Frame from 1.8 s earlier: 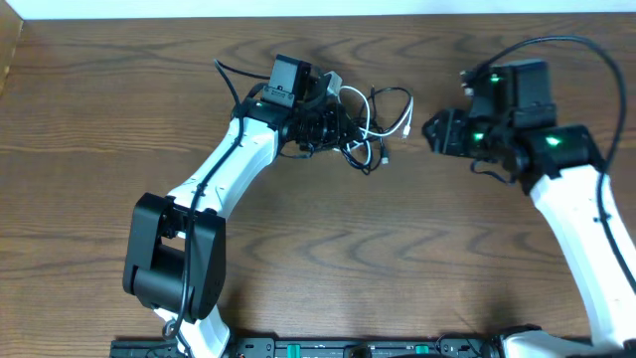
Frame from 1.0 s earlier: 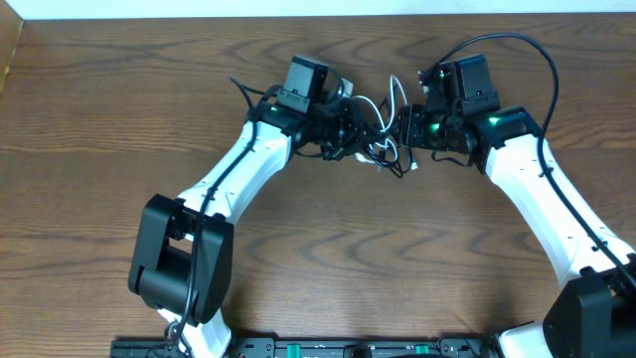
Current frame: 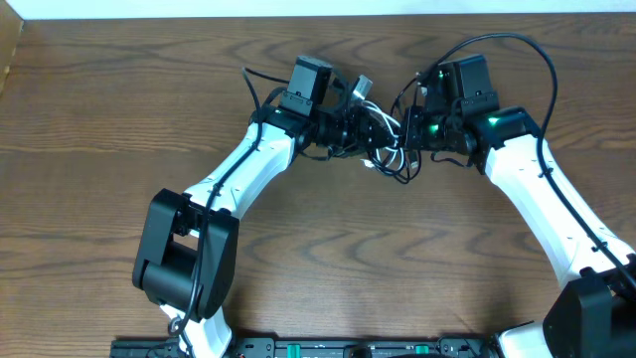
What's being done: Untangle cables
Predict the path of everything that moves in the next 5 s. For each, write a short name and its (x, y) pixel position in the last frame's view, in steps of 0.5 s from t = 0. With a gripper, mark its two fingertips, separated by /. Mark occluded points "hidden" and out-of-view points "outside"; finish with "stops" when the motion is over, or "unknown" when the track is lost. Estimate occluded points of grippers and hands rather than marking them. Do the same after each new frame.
black cable: (397, 145) (400, 148) (403, 150) (406, 150) (409, 150) (408, 147) (406, 144) (388, 132) (367, 145) (368, 147) (375, 149)
white cable: (386, 139) (386, 143) (387, 146) (387, 148) (388, 147) (392, 137) (395, 126) (385, 112) (367, 119) (364, 118) (368, 122)
robot's left gripper: (393, 143)/(394, 142) (382, 150)/(388, 149) (376, 151)/(391, 149) (385, 156)/(386, 156) (359, 134)/(383, 136) (392, 147)/(408, 150) (395, 115)/(396, 115) (368, 79)/(368, 79) (374, 86)/(375, 86) stops
robot's right gripper: (397, 129)/(397, 129) (398, 131)/(398, 131) (384, 120)/(384, 120) (401, 113)/(401, 113) (449, 125)/(449, 125) (454, 127)/(454, 127) (455, 131)/(455, 131) (454, 146)/(454, 146) (416, 143)/(446, 146) (375, 118)/(397, 99) (362, 113)/(378, 98)

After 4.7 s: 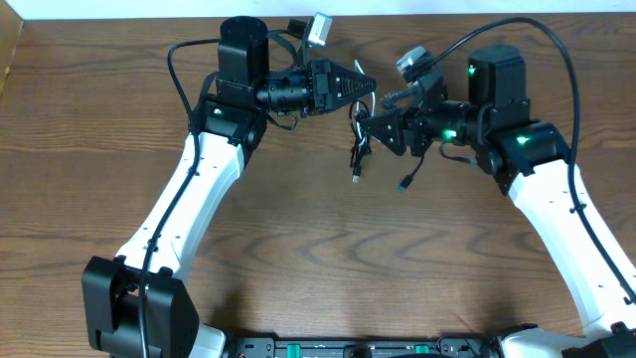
black cable: (371, 145) (379, 152) (379, 160) (397, 150) (414, 140) (422, 156) (420, 162) (422, 163) (403, 149) (360, 132) (329, 137)
white cable: (364, 114) (371, 127) (380, 136) (401, 133) (422, 129) (426, 129) (427, 134) (429, 134) (420, 127) (398, 117) (383, 121)
robot's left gripper: (374, 85)/(375, 85) (383, 89)/(384, 89) (375, 102)/(385, 99) (358, 138)/(379, 139) (360, 138)/(384, 140) (372, 140)/(396, 145) (392, 147)/(410, 155) (399, 161)/(410, 166) (384, 145)/(386, 146) (325, 104)/(326, 104) (316, 108)/(317, 108)
robot's right gripper: (363, 123)/(380, 105) (361, 111)/(373, 101) (390, 104)/(390, 104) (410, 112)/(410, 112) (439, 65)/(439, 65) (439, 72)/(439, 72) (438, 82)/(438, 82) (438, 83)/(438, 83) (461, 96)/(461, 96) (506, 137)/(506, 137) (502, 149)/(510, 152)

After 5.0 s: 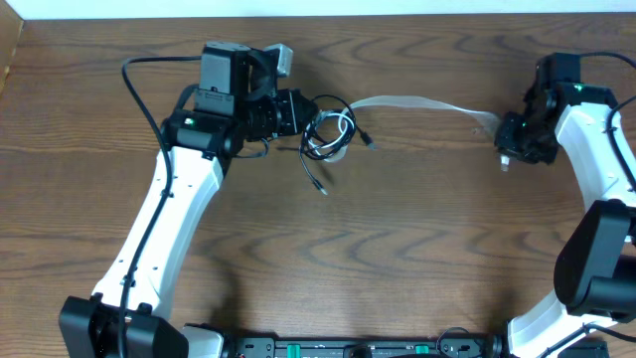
black cable: (329, 137) (352, 139) (352, 139) (351, 142) (381, 165) (386, 164) (396, 171) (408, 159) (412, 165) (408, 163) (405, 166)
white cable: (383, 121) (357, 136) (362, 133) (360, 135) (388, 148) (396, 158) (399, 167) (411, 161) (419, 159) stops
robot's left gripper: (316, 108)/(317, 108) (354, 110)/(356, 110) (355, 110)/(356, 110) (355, 112)/(357, 112) (354, 113)/(355, 113) (347, 128)/(349, 128) (365, 158)/(370, 161) (382, 160)/(398, 178) (415, 168)/(424, 188) (416, 178)/(417, 180) (383, 127)/(384, 128)
robot's right gripper: (502, 149)/(510, 152) (449, 106)/(474, 104) (382, 115)/(402, 119) (367, 128)/(379, 132) (417, 153)/(417, 153) (421, 153)/(421, 154) (419, 170)/(419, 170) (429, 161)/(429, 161) (426, 159)/(426, 159) (423, 156)/(423, 156) (441, 163)/(441, 163)

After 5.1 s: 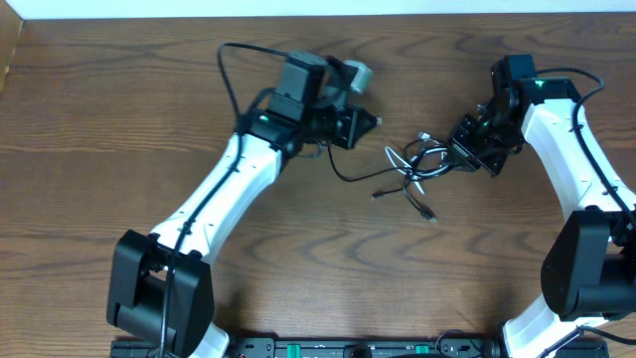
black cable: (404, 168) (409, 169) (414, 171) (417, 170) (420, 169) (420, 166) (420, 164) (405, 174) (381, 162) (378, 157) (376, 153)
white cable: (418, 161) (421, 160) (424, 159) (428, 157) (431, 153) (433, 150) (432, 146) (420, 166) (401, 159) (383, 151) (371, 148)
robot's left gripper: (374, 121)/(375, 122) (388, 144)/(395, 149) (419, 178)/(430, 191) (424, 185)/(434, 198) (433, 184)/(440, 194) (432, 174)/(439, 184) (436, 173)/(437, 175) (427, 157)/(428, 157) (393, 127)/(394, 127) (390, 117)/(391, 116) (392, 117)/(393, 116)
robot's right gripper: (446, 164)/(446, 164) (444, 159)/(444, 159) (435, 161)/(435, 161) (435, 161)/(435, 161) (441, 160)/(441, 160) (437, 155)/(437, 155) (430, 149)/(430, 149) (429, 143)/(451, 157) (419, 138)/(439, 149) (409, 124)/(425, 132) (374, 119)/(391, 123)

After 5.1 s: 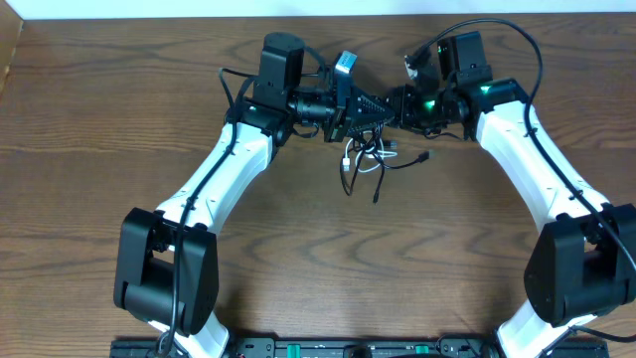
black cable: (375, 151) (379, 129) (372, 124) (366, 124) (361, 132) (364, 127) (368, 122) (369, 121) (393, 131) (432, 171) (431, 172)
white cable: (368, 147) (367, 130) (364, 130) (360, 129) (356, 129) (358, 129) (360, 128) (361, 126) (389, 122) (427, 150) (426, 152)
robot's left gripper: (392, 116)/(393, 115) (390, 85)/(390, 84) (383, 74)/(384, 73) (383, 74)/(384, 73) (362, 83)/(362, 82) (363, 101)/(364, 100) (371, 79)/(371, 78) (377, 80)/(377, 79) (370, 74)/(371, 73) (331, 55)/(331, 54) (350, 97)/(350, 96)
robot's right gripper: (371, 112)/(388, 117) (379, 114)/(389, 116) (398, 112)/(405, 111) (379, 128)/(383, 126) (459, 131)/(459, 131) (412, 101)/(431, 103) (355, 92)/(370, 87) (349, 74)/(369, 76) (378, 94)/(399, 103) (454, 143)/(474, 154) (426, 146)/(445, 154)

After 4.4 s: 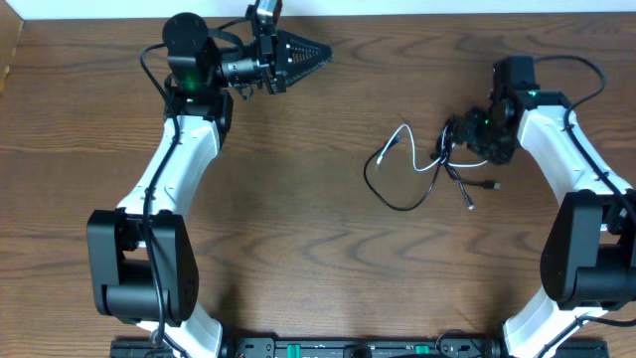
black cable: (432, 171) (432, 172) (431, 173) (430, 174) (430, 174) (430, 174) (433, 173) (431, 174) (415, 180) (399, 186) (387, 194)
white cable: (427, 150) (426, 152) (425, 153) (424, 154) (426, 155) (427, 154) (433, 149) (438, 148) (426, 161) (414, 175) (407, 187)
robot's left gripper: (330, 54)/(330, 53) (350, 88)/(350, 87) (356, 122)/(357, 121) (376, 123)/(380, 123) (410, 157)/(414, 157) (425, 174)/(446, 170) (427, 168)/(438, 164) (424, 162)/(426, 162) (421, 166)/(422, 166) (395, 170)/(396, 171) (393, 159)/(394, 160)
robot's right gripper: (456, 139)/(477, 151) (431, 147)/(451, 155) (447, 135)/(473, 145) (452, 130)/(482, 142) (462, 128)/(501, 144) (466, 131)/(502, 146) (467, 132)/(503, 146) (458, 127)/(495, 139) (426, 130)/(455, 134) (405, 151)/(422, 152) (399, 154)/(412, 154)

